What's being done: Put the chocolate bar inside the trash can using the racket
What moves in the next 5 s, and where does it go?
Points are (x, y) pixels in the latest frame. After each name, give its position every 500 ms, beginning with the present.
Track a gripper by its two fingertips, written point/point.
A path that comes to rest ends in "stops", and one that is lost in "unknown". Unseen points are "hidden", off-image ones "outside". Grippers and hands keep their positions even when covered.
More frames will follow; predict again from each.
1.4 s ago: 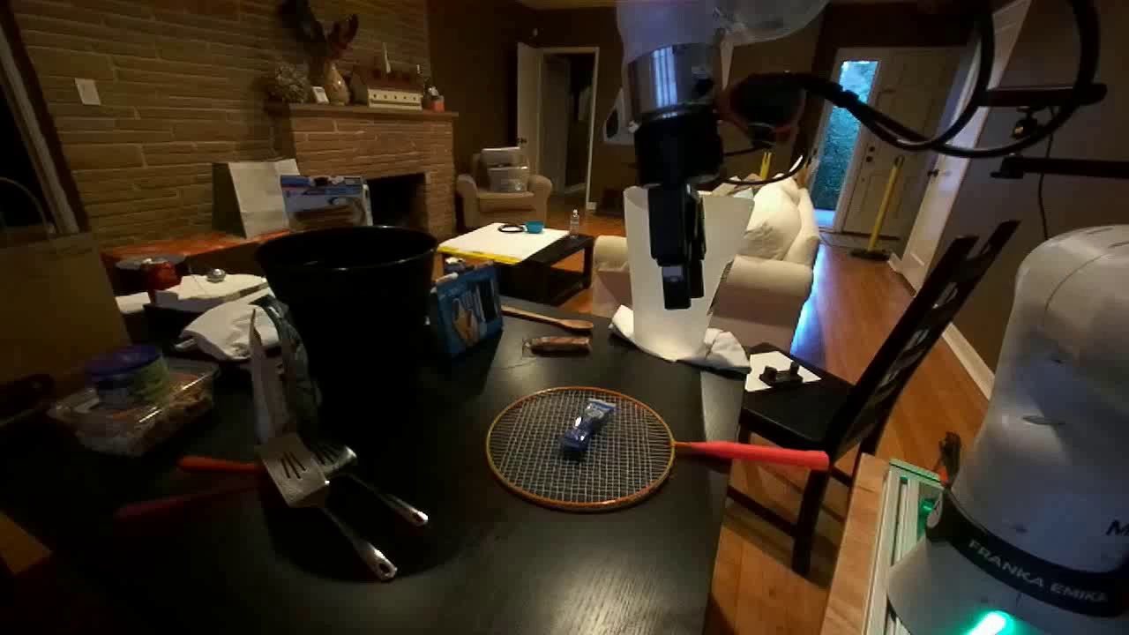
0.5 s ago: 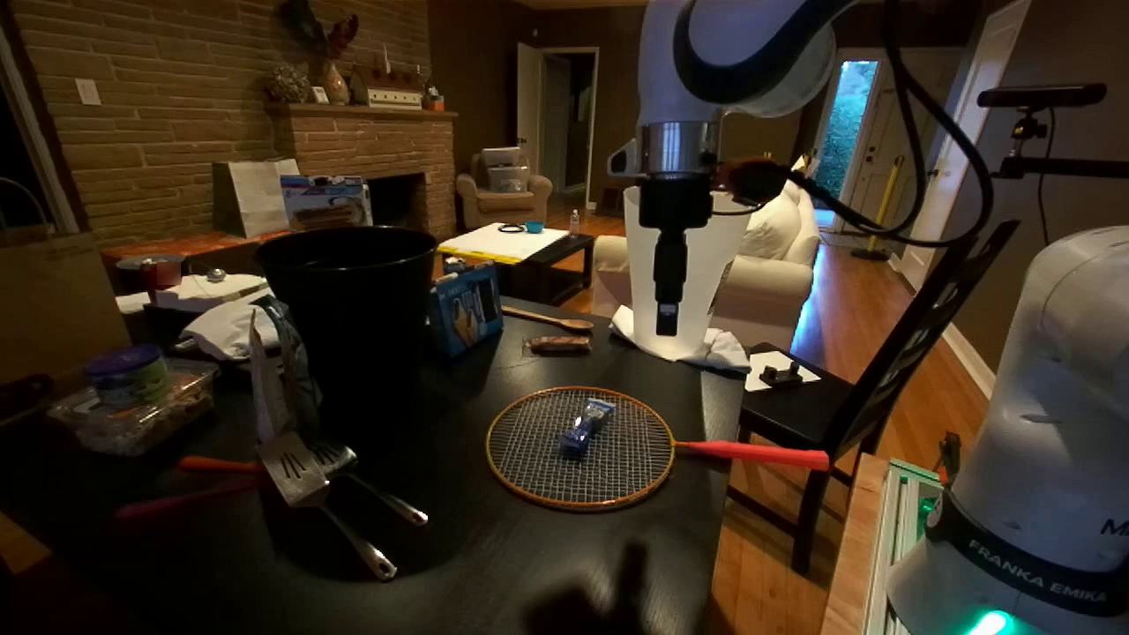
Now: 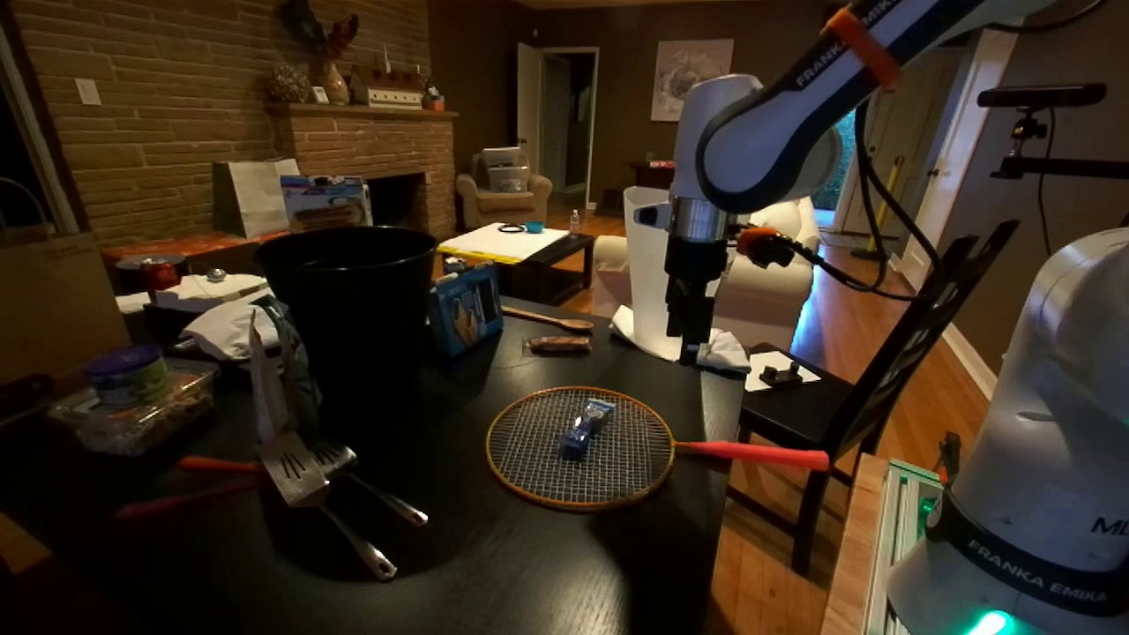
gripper: (674, 335)/(686, 362) (674, 338)/(687, 365) (690, 353)/(701, 381) (698, 374)/(707, 402) (700, 397)/(708, 426) (698, 413)/(704, 443) (694, 417)/(698, 446) (691, 420)/(694, 447) (689, 428)/(692, 451) (691, 442)/(692, 449) (691, 443)/(692, 448)

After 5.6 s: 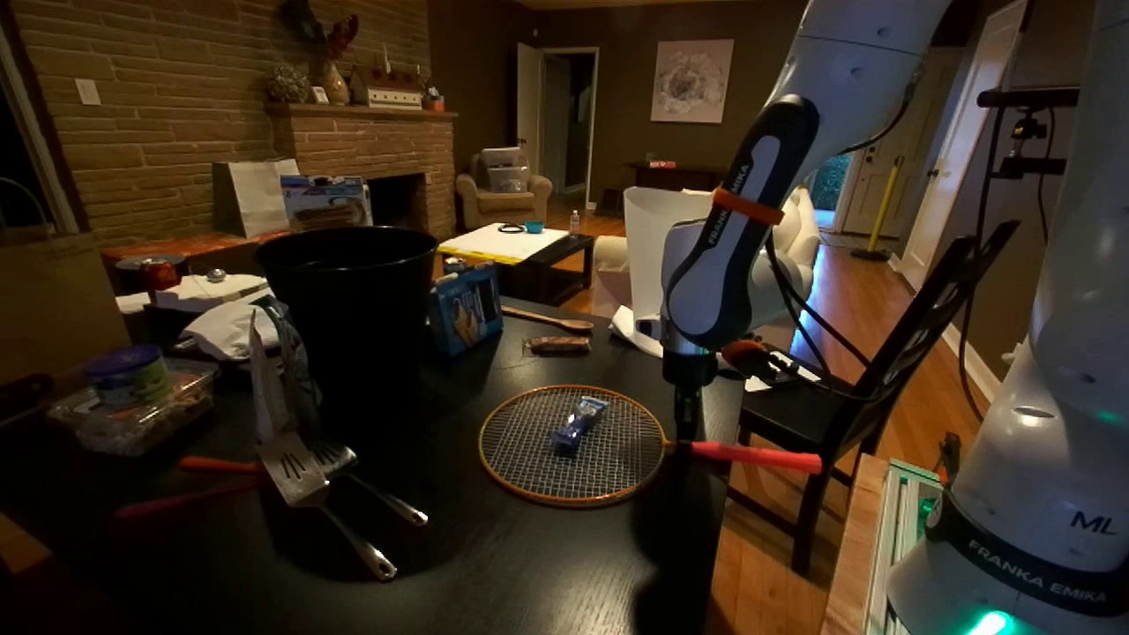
orange badminton racket with red handle: (595, 446) (589, 442) (580, 436) (587, 437) (590, 438) (591, 439) (591, 438) (587, 437) (570, 430) (559, 403) (561, 383)
blue wrapped chocolate bar: (579, 423) (573, 419) (564, 413) (571, 415) (575, 417) (576, 418) (577, 417) (573, 416) (556, 408) (545, 381) (547, 361)
gripper: (683, 446)/(684, 452) (675, 444)/(675, 449) (667, 437)/(666, 442) (672, 441)/(671, 446) (678, 445)/(677, 450) (677, 442)/(676, 460) (675, 445)/(675, 452) (675, 446)/(674, 450) (653, 438)/(652, 443) (643, 415)/(642, 419) (647, 393)/(646, 397)

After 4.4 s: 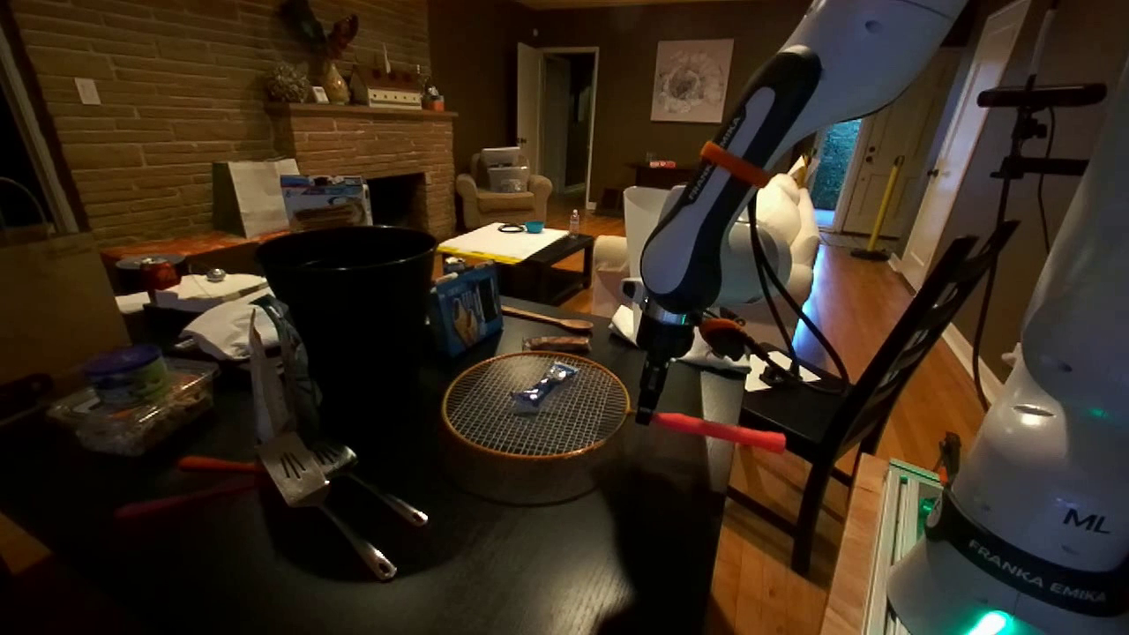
orange badminton racket with red handle: (559, 407) (560, 387) (562, 367) (562, 346) (549, 321) (537, 295) (523, 271) (506, 250) (498, 239) (490, 228) (473, 214)
blue wrapped chocolate bar: (545, 385) (547, 365) (549, 346) (550, 326) (536, 302) (523, 277) (509, 253) (493, 232) (485, 222) (478, 212) (460, 197)
gripper: (644, 418)/(643, 422) (646, 398)/(645, 403) (650, 380)/(649, 384) (654, 356)/(653, 359) (651, 331)/(651, 334) (638, 303)/(639, 306) (624, 271)/(625, 273) (609, 253)/(610, 255) (609, 255)/(609, 257) (595, 238)/(596, 240) (579, 220)/(579, 222)

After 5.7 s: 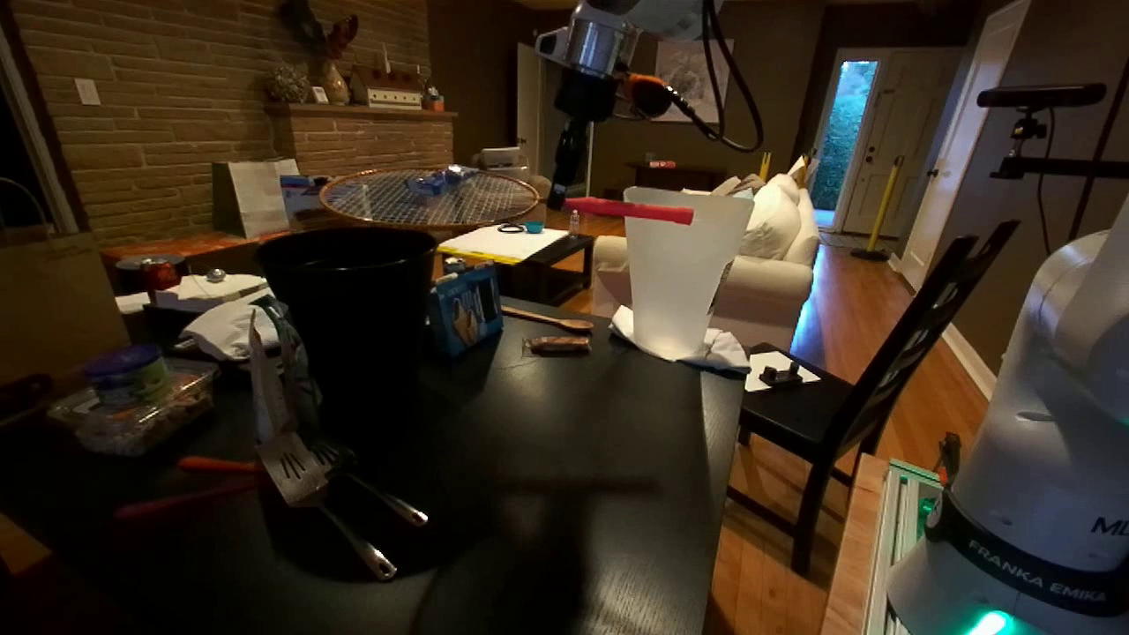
orange badminton racket with red handle: (452, 201) (435, 195) (419, 194) (412, 195) (410, 198) (408, 201) (400, 196) (386, 184) (372, 173) (364, 157) (361, 145)
blue wrapped chocolate bar: (439, 182) (423, 179) (409, 178) (404, 184) (405, 203) (405, 221) (399, 225) (386, 217) (374, 209) (368, 204) hidden
gripper: (556, 207)/(556, 209) (535, 200)/(535, 203) (512, 199)/(511, 202) (502, 196)/(500, 199) (494, 187)/(492, 191) (493, 197)/(491, 202) (492, 208)/(490, 213) (478, 194)/(476, 198) (457, 175)/(455, 181) (453, 165)/(451, 171) (449, 151)/(448, 158)

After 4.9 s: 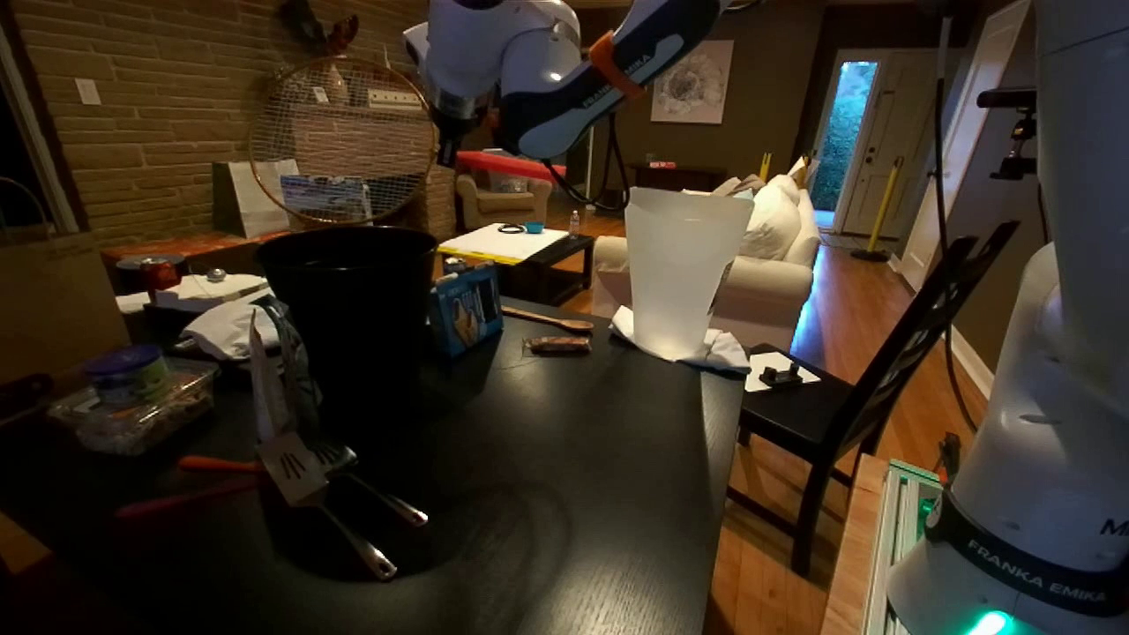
orange badminton racket with red handle: (356, 145) (374, 147) (400, 150) (435, 160) (491, 196) (549, 256) (584, 322) (594, 370) (594, 395) (594, 413) (593, 425)
gripper: (447, 152)/(446, 159) (459, 156)/(458, 162) (480, 161)/(478, 166) (520, 175)/(518, 178) (583, 204)/(581, 206) (649, 253)/(650, 255) (683, 320)/(684, 322) (683, 362)/(684, 365) (674, 382)/(675, 386) (674, 403)/(676, 407) (675, 416)/(676, 420)

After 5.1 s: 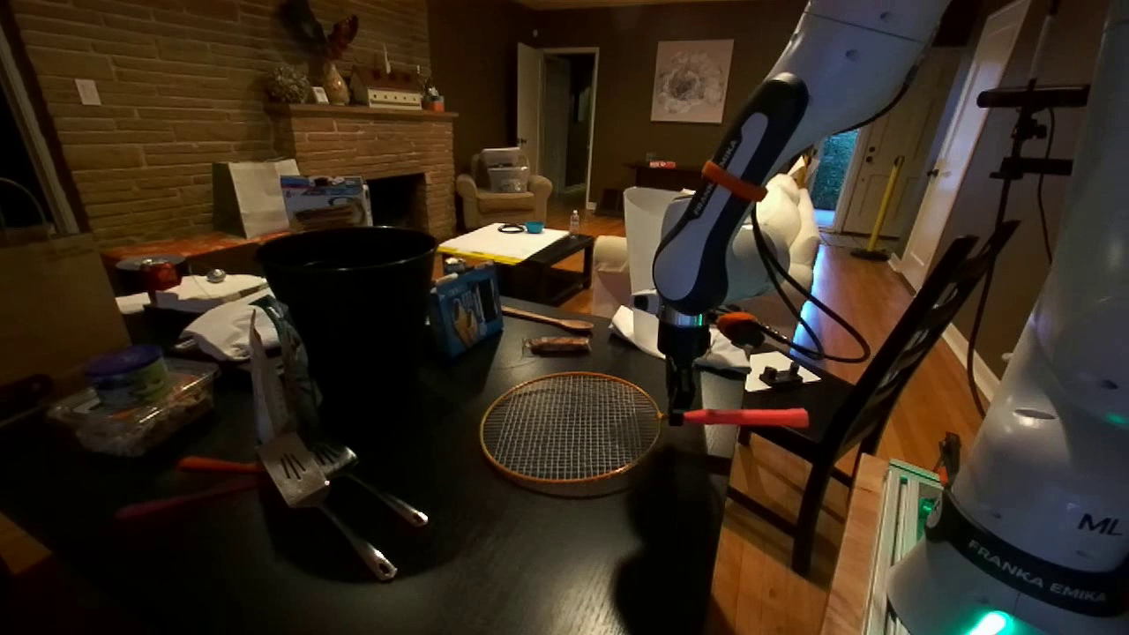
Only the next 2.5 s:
gripper: (675, 418)/(676, 422) (676, 427)/(677, 431) (678, 431)/(680, 435) (678, 429)/(681, 440) (662, 381)/(668, 407) (658, 295)/(664, 320)

